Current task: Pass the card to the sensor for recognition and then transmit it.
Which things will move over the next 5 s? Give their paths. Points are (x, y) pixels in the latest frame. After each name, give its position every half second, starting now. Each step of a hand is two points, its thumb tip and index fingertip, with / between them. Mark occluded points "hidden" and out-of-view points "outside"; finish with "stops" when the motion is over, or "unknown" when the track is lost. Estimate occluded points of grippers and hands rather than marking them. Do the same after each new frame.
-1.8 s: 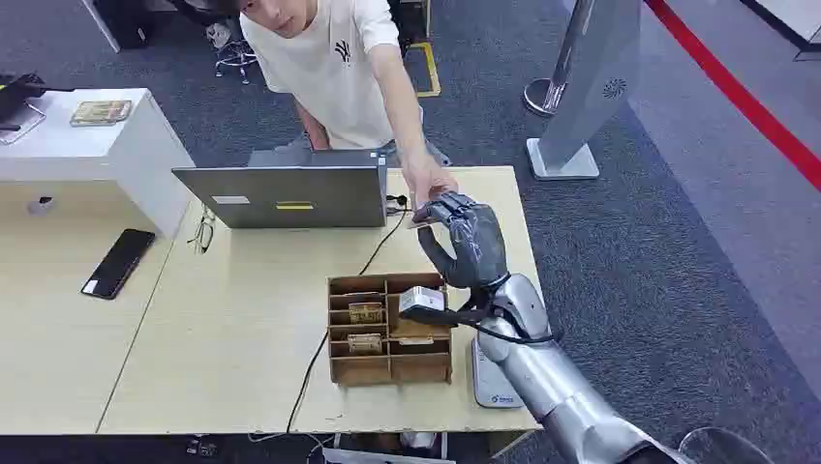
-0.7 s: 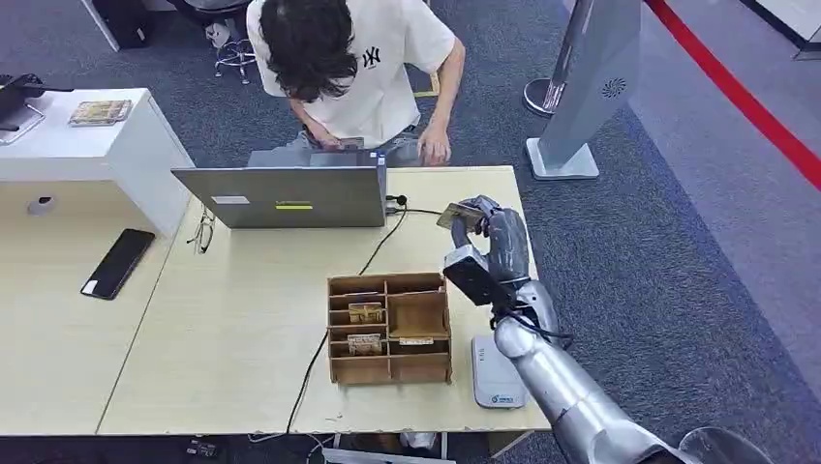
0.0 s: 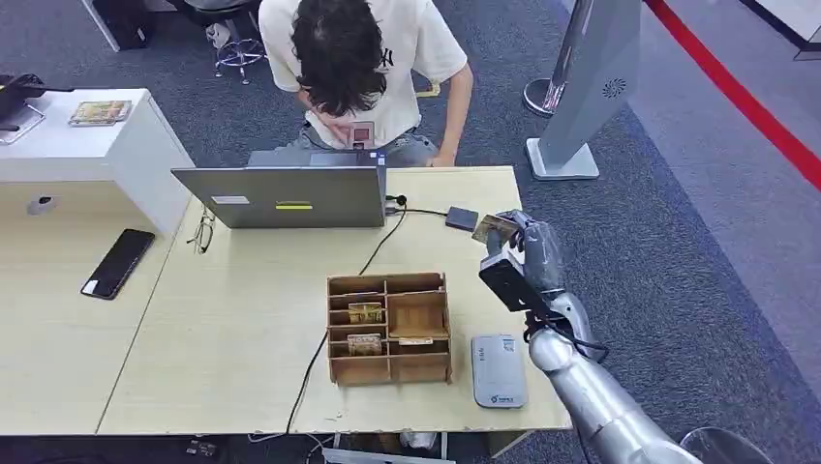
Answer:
gold patterned card: (494, 231) (512, 260) (519, 278) (522, 299) (530, 335) (520, 346) (509, 358) (506, 358) stops
robot hand: (494, 235)/(499, 220) (513, 264)/(517, 250) (520, 280)/(524, 267) (523, 300)/(529, 287) (527, 335)/(534, 327) (519, 345)/(525, 338) (511, 355)/(516, 349) (507, 355)/(513, 349) (504, 355)/(510, 350) stops

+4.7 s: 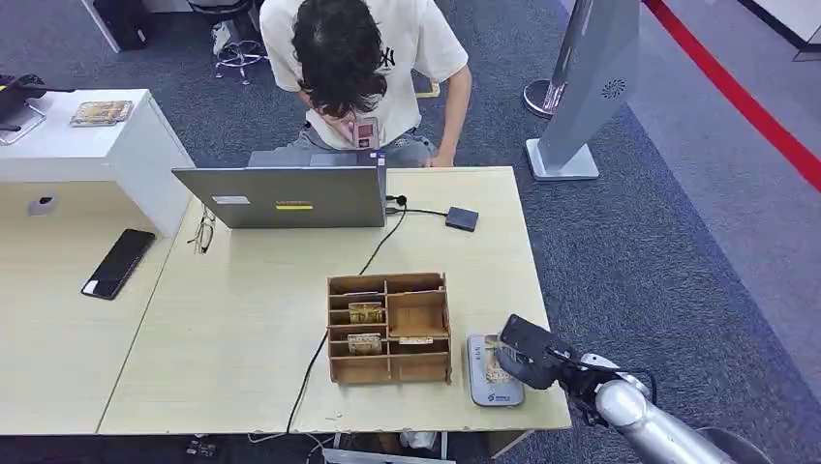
gray smartphone: (366, 133) (365, 134) (365, 135) (364, 136) (364, 136) (364, 136) (363, 136) (358, 132) (340, 113) (334, 82) (355, 54)
human hand on the left: (357, 123)/(359, 140) (356, 124)/(359, 141) (355, 126)/(358, 141) (354, 127)/(358, 142) (355, 126)/(358, 142) (356, 124)/(357, 142) (356, 123)/(357, 141) (352, 118)/(352, 137) (340, 100)/(344, 116) (338, 71)/(347, 84) (351, 45)/(358, 62)

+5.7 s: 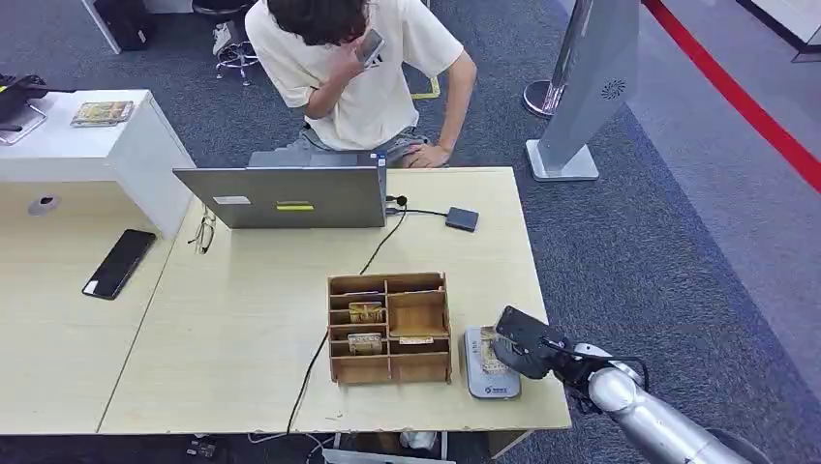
gold patterned card: (496, 350) (496, 350) (496, 350) (496, 349) (495, 348) (495, 346) (497, 335) (493, 292) (438, 253) (383, 213) (347, 195)
gray smartphone: (368, 47) (384, 54) (393, 104) (390, 109) (387, 113) (373, 119) (353, 124) (341, 123) (323, 117) (305, 110) (282, 93)
robot hand: (494, 346)/(502, 341) (494, 346)/(502, 341) (494, 346)/(502, 341) (493, 345)/(501, 340) (493, 344)/(501, 339) (493, 342)/(501, 337) (496, 332)/(504, 325) (495, 292)/(500, 280) (439, 254)/(440, 239) (382, 216)/(381, 197) (345, 199)/(343, 178)
human hand on the left: (362, 40)/(373, 60) (372, 53)/(385, 67) (376, 97)/(387, 111) (376, 98)/(386, 115) (377, 100)/(384, 119) (364, 110)/(370, 125) (345, 123)/(353, 130) (331, 121)/(350, 121) (319, 112)/(336, 115) (308, 104)/(321, 110) (295, 83)/(308, 92)
human hand on the right: (410, 149)/(404, 162) (413, 149)/(409, 160) (413, 149)/(409, 160) (413, 148)/(409, 160) (413, 148)/(409, 159) (407, 146)/(406, 157) (400, 141)/(404, 152) (405, 138)/(412, 147) (395, 166)/(402, 175) (385, 194)/(392, 204) (369, 199)/(374, 210)

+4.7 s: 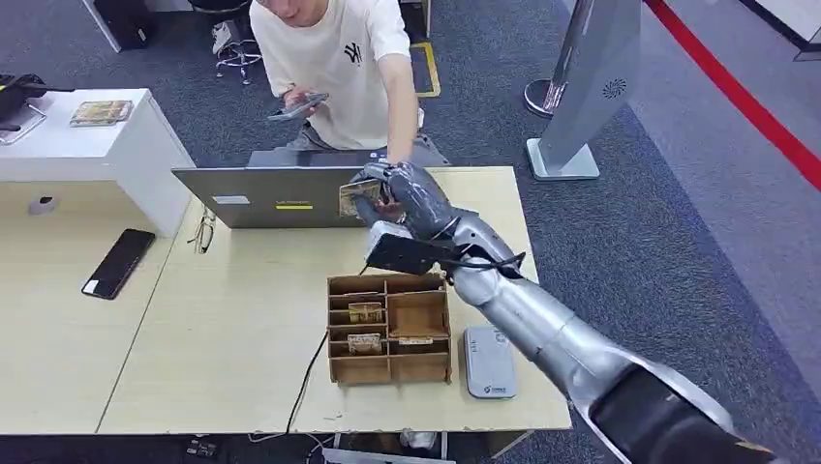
gold patterned card: (361, 197) (337, 194) hidden (471, 173) (462, 160) hidden hidden hidden hidden hidden (371, 137)
gray smartphone: (298, 108) (272, 83) (275, 53) (299, 49) (323, 66) (335, 97) (342, 126) (339, 132) stops
robot hand: (359, 201)/(357, 181) (336, 197)/(333, 176) (337, 247)/(340, 164) (344, 263)/(350, 174) (361, 277)/(373, 185) (378, 276)/(385, 225) (395, 273)/(395, 261) (410, 271)/(407, 249) (425, 269)/(419, 238) (418, 291)/(411, 265) (412, 313)/(402, 292)
human hand on the left: (303, 100)/(316, 108) (290, 72)/(303, 82) (276, 56)/(309, 55) (293, 54)/(328, 53) (324, 57)/(348, 67) (329, 91)/(347, 95) (328, 125)/(342, 120) (325, 130)/(339, 126) stops
human hand on the right: (381, 205)/(387, 215) (362, 195)/(364, 206) (410, 192)/(422, 209) (473, 159)/(481, 165) (461, 147)/(469, 156) (420, 149)/(428, 160) (382, 151)/(389, 164) (382, 146)/(388, 157) (381, 141)/(387, 150) (378, 137)/(383, 146) (374, 133)/(378, 142)

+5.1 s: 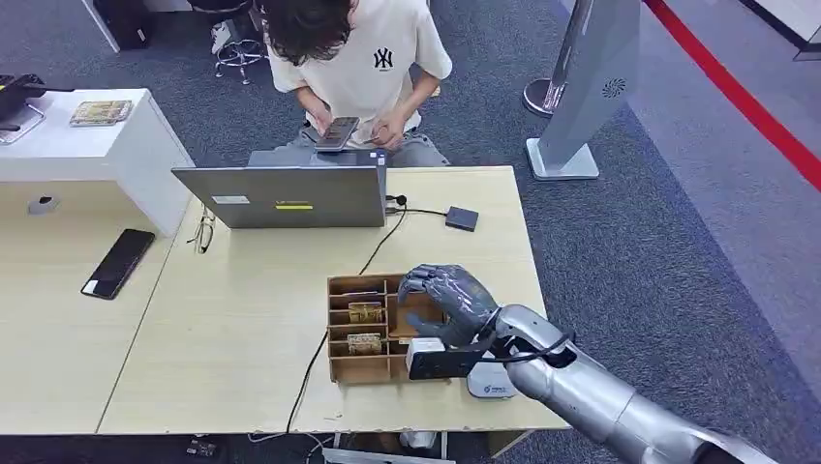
gold patterned card: (371, 137) (366, 139) (362, 140) (358, 141) (352, 141) (355, 138) (364, 135) (377, 131) (411, 137) (443, 182) (443, 191)
gold patterned card: (417, 292) (417, 292) (417, 292) (417, 292) (417, 292) (418, 291) (422, 288) (426, 282) (425, 270) (417, 256) (414, 248)
gray smartphone: (336, 133) (340, 133) (343, 132) (344, 132) (338, 133) (333, 138) (330, 138) (327, 136) (322, 131) stops
robot hand: (410, 318)/(400, 297) (410, 314)/(400, 294) (409, 310)/(400, 290) (412, 310)/(399, 287) (418, 306)/(406, 285) (422, 300)/(415, 284) (423, 293)/(417, 278) (424, 285)/(420, 272) (427, 271)/(422, 261) (424, 257)/(423, 249) (422, 250)/(419, 242)
human hand on the left: (322, 131)/(336, 128) (331, 127)/(336, 131) (340, 123)/(336, 133) (342, 123)/(336, 134) (321, 134)/(336, 130) (317, 138)/(335, 133) (314, 138)/(331, 132) (311, 136)/(328, 130) (308, 130)/(326, 126) stops
human hand on the right: (373, 132)/(377, 141) (369, 133)/(371, 142) (364, 133)/(364, 143) (361, 134)/(360, 144) (358, 134)/(358, 145) (359, 133)/(359, 143) (363, 129)/(363, 139) (374, 126)/(374, 135) (412, 131)/(415, 142) (437, 176)/(447, 183) (441, 186)/(452, 192)

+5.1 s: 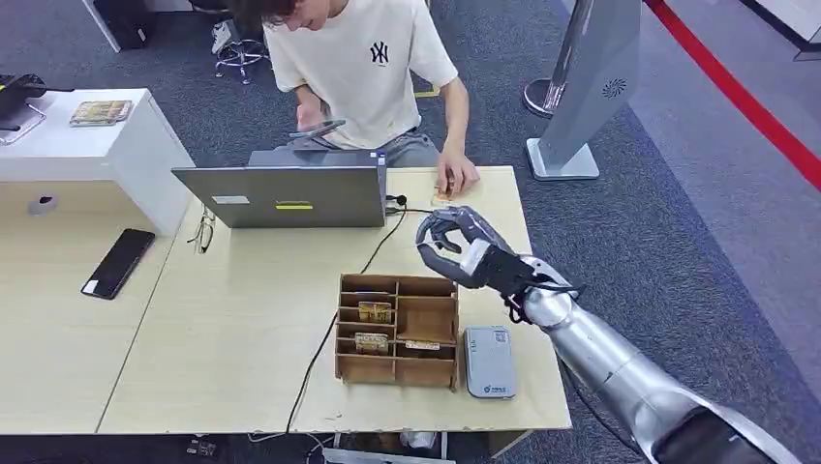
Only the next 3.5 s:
gold patterned card: (413, 246) (391, 233) (361, 213) (349, 187) (347, 156) (371, 118) (439, 134) (436, 137)
gray smartphone: (317, 129) (312, 129) (310, 129) (303, 128) (296, 124) (293, 111) (288, 77) (300, 54)
robot hand: (422, 249)/(418, 241) (400, 237)/(398, 229) (369, 217)/(363, 209) (350, 192)/(345, 182) (343, 196)/(340, 161) (345, 224)/(349, 140) (376, 243)/(392, 160) (419, 265)/(439, 192)
human hand on the left: (303, 129)/(325, 127) (298, 129)/(321, 127) (295, 129)/(318, 128) (289, 126)/(311, 128) (285, 121)/(307, 125) (287, 105)/(313, 115) (290, 72)/(317, 82) (291, 55)/(305, 55)
human hand on the right: (441, 188)/(453, 194) (441, 185)/(453, 191) (395, 164)/(417, 174) (356, 154)/(366, 165) (357, 137)/(359, 153) (384, 111)/(383, 120) (440, 128)/(448, 134) (434, 131)/(443, 137)

